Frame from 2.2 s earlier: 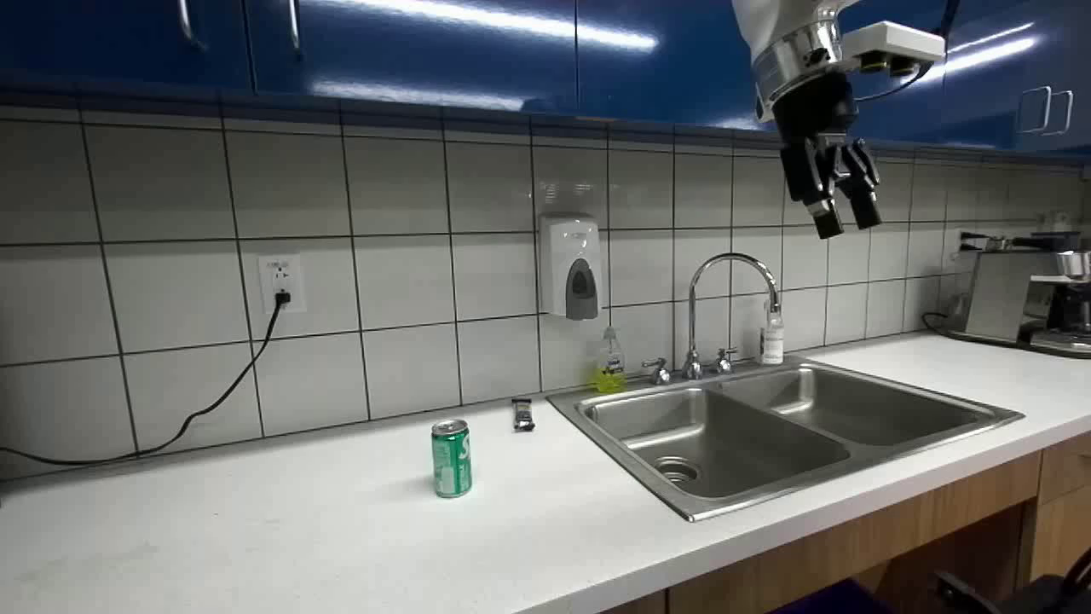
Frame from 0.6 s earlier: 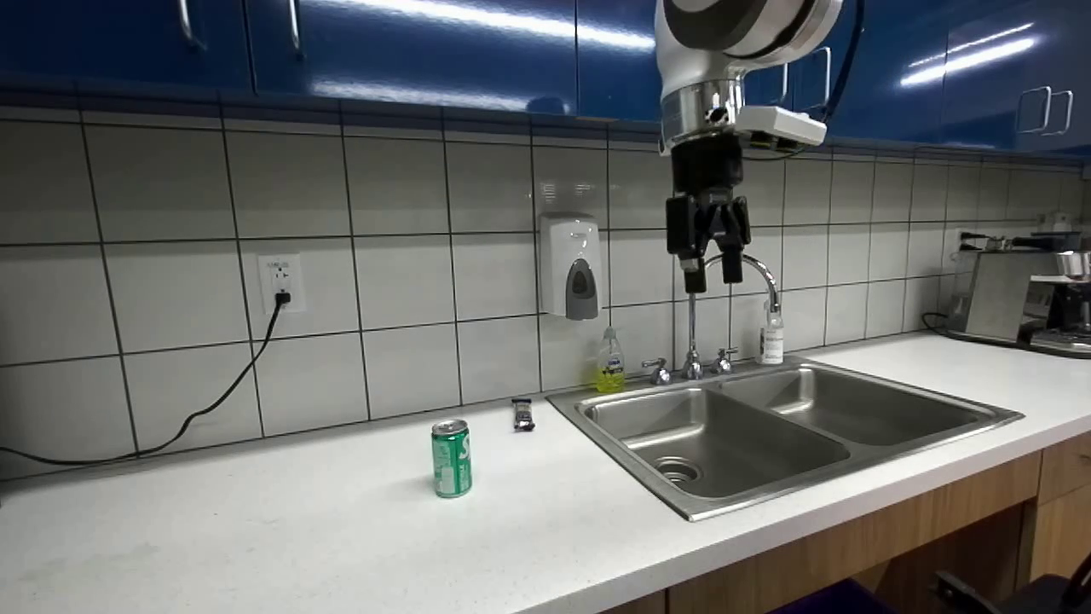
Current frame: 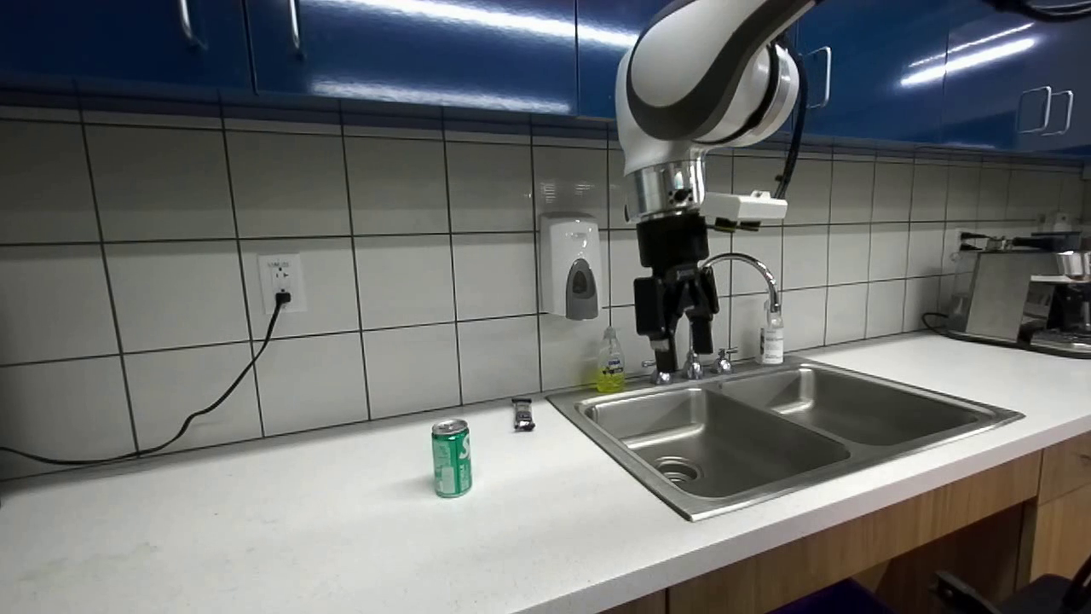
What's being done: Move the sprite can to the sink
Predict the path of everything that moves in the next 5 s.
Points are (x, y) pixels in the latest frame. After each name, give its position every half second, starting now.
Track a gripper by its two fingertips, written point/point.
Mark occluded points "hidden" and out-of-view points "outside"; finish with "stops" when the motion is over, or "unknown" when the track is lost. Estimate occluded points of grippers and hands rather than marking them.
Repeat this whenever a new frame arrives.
gripper: (699, 353)/(670, 371) (673, 396)/(644, 419) (626, 414)/(597, 439) (577, 412)/(546, 438) (522, 422)/(488, 449) (483, 423)/(447, 450) (487, 413)/(452, 437) (485, 414)/(450, 438) (481, 420)/(445, 445) (481, 430)/(446, 456) (477, 429)/(441, 455)

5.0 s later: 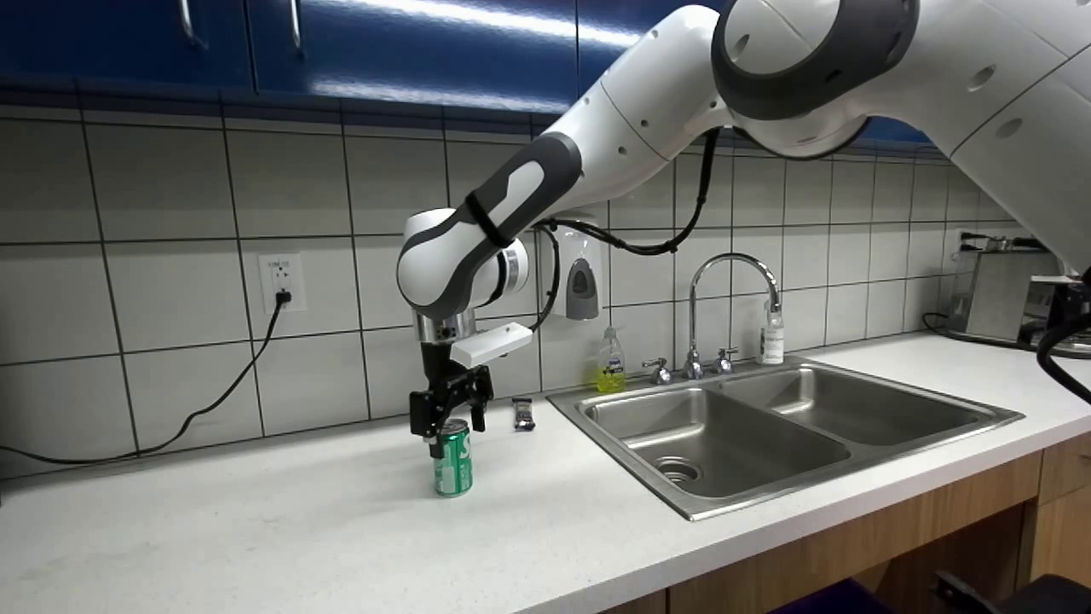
green Sprite can: (452, 459) (453, 458) (453, 457) (457, 447) (469, 424) (501, 405) (544, 401) (591, 395) (641, 394) (681, 399) (709, 409)
gripper: (477, 429)/(441, 455) (474, 431)/(439, 456) (467, 438)/(443, 455) (470, 435)/(445, 452) (480, 405)/(455, 419) (511, 386)/(486, 399) (556, 388)/(531, 399) (603, 381)/(576, 390) (656, 378)/(628, 386) (697, 387)/(669, 394) (726, 398)/(696, 404)

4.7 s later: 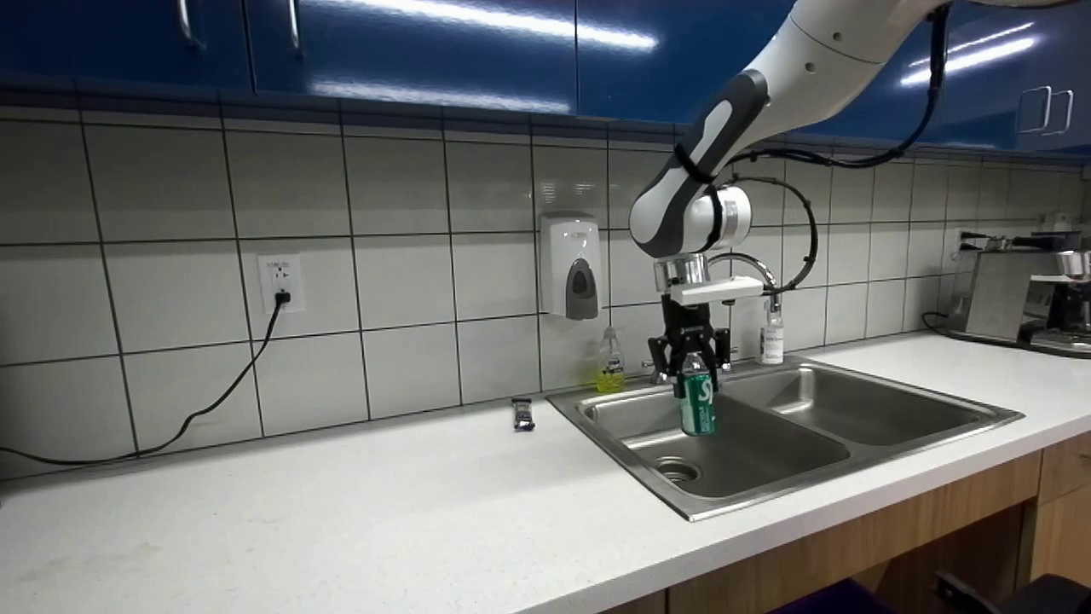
green Sprite can: (697, 403) (714, 417) (715, 437) (716, 460) (714, 478) stops
gripper: (711, 391)/(682, 397) (730, 407)/(700, 413) (730, 426)/(700, 431) (730, 450)/(700, 454) (729, 472)/(699, 476) (726, 476)/(697, 481) (726, 478)/(697, 483) (727, 481)/(698, 486) (733, 470)/(690, 477) (730, 437)/(687, 443) (744, 419)/(699, 424)

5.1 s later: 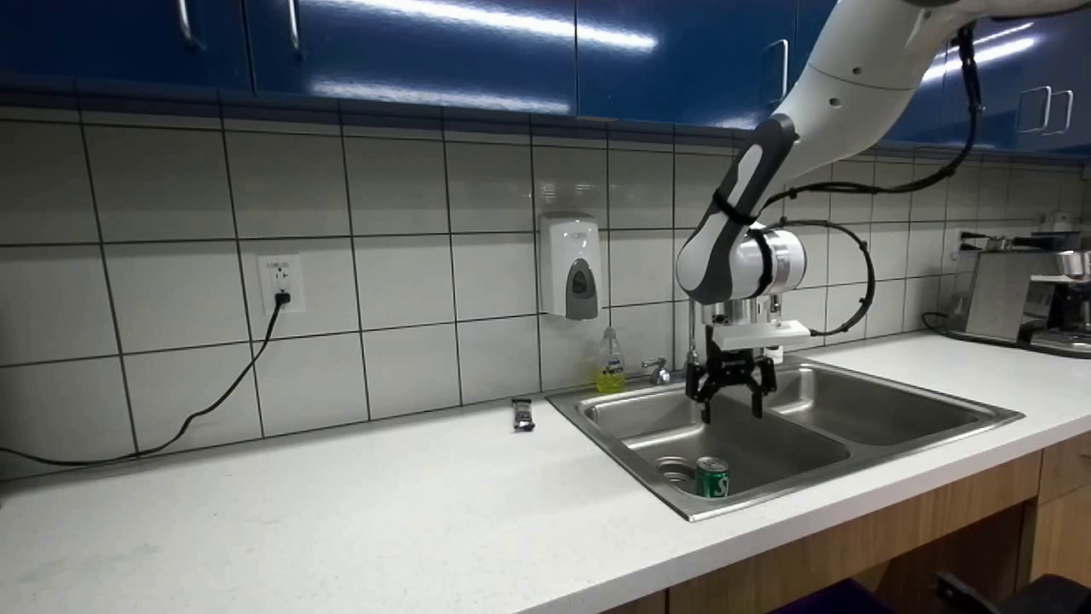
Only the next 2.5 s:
gripper: (755, 415)/(709, 422) (799, 405)/(750, 416) (847, 390)/(794, 404) stops

